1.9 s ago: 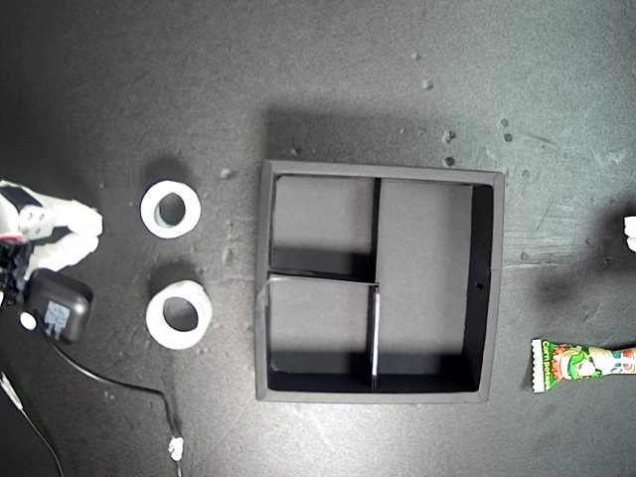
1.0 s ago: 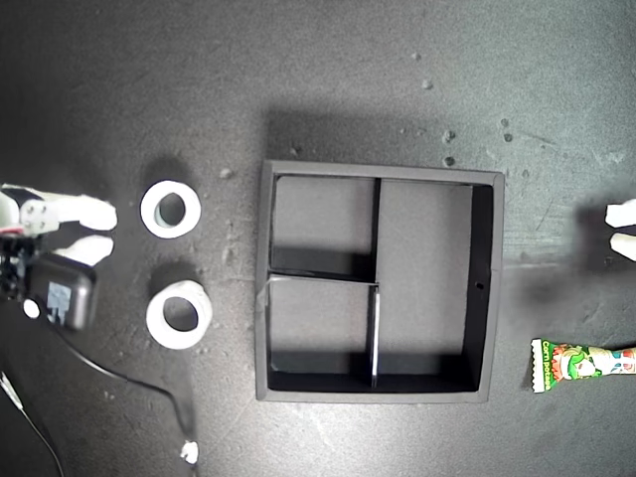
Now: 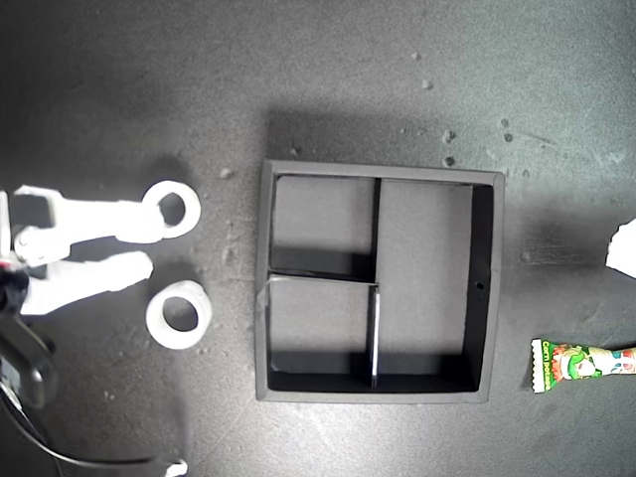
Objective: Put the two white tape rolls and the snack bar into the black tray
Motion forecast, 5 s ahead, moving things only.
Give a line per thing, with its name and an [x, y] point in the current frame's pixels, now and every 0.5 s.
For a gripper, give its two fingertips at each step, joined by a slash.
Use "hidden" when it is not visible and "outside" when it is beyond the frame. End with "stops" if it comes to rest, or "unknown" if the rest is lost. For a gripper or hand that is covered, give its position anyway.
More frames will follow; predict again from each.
white tape roll: [170, 209] [170, 209] [169, 209] [168, 209] [171, 226] [195, 258] [213, 269] [214, 277] [220, 283] [234, 295] [225, 290]
green wrapped snack bar: [618, 361] [618, 361] [618, 361] [618, 361] [618, 361] [618, 359] [618, 356] [618, 358] [623, 324] [627, 240] [619, 200]
robot's left gripper: [155, 259]/[160, 240] [152, 245]/[163, 222] [152, 243]/[166, 220] [150, 222]/[152, 218] [167, 240]/[168, 236] [208, 286]/[209, 283] [212, 282]/[213, 280] [213, 289]/[214, 286] [218, 300]/[220, 297] [231, 315]/[232, 312] [222, 307]/[224, 304]
robot's right gripper: [601, 259]/[601, 258] [594, 266]/[594, 265] [591, 265]/[591, 264] [596, 256]/[596, 256] [634, 317]/[634, 317] outside [625, 382]/[619, 339] [619, 357]/[618, 352] [610, 344]/[610, 339] [602, 235]/[603, 231] [609, 201]/[611, 197]

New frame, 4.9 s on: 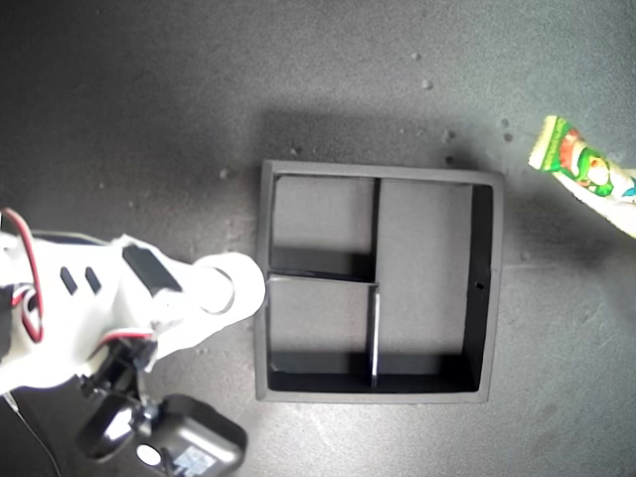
white tape roll: [227, 288] [221, 297] [256, 309] [303, 320] [321, 341] [320, 334] [320, 328] stops
green wrapped snack bar: [621, 189] [610, 244] [557, 256] [493, 256] [456, 260] [462, 271] [467, 281] [441, 274] [418, 268] stops
robot's left gripper: [223, 305]/[225, 302] [209, 315]/[211, 312] [286, 293]/[289, 290] [311, 322]/[312, 319] [305, 356]/[307, 354] [305, 356]/[318, 337] [268, 338]/[286, 309] [157, 274]/[166, 238] [155, 288]/[165, 252] [164, 338]/[172, 306] [173, 360]/[182, 326]
robot's right gripper: [605, 209]/[607, 205] [593, 235]/[593, 230] [589, 285]/[589, 284] [494, 276]/[492, 275] [440, 281]/[437, 280] [452, 295]/[449, 295] [454, 312]/[449, 311] [467, 313]/[433, 307] [479, 318]/[437, 311] [569, 311]/[549, 274] [614, 341]/[614, 340]

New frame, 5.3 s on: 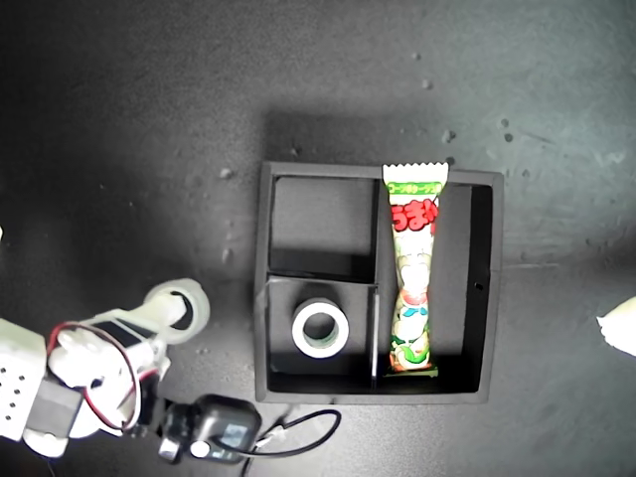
white tape roll: [176, 311] [179, 284] [210, 261] [290, 227] [313, 216] [324, 209] [335, 201] stops
robot's left gripper: [172, 354]/[178, 321] [166, 324]/[166, 321] [216, 282]/[217, 279] [277, 247]/[279, 244] [305, 235]/[306, 233] [311, 226]/[312, 223] [304, 226]/[319, 199] [157, 190]/[158, 188] [109, 228]/[110, 228] [121, 239]/[121, 238] [89, 237]/[89, 236]
robot's right gripper: [615, 345]/[614, 344] outside outside [587, 294]/[587, 294] [581, 304]/[581, 304] [581, 308]/[581, 308] [581, 311]/[581, 311] [592, 290]/[592, 290] [611, 266]/[611, 264] [618, 226]/[618, 226] [612, 233]/[612, 233]

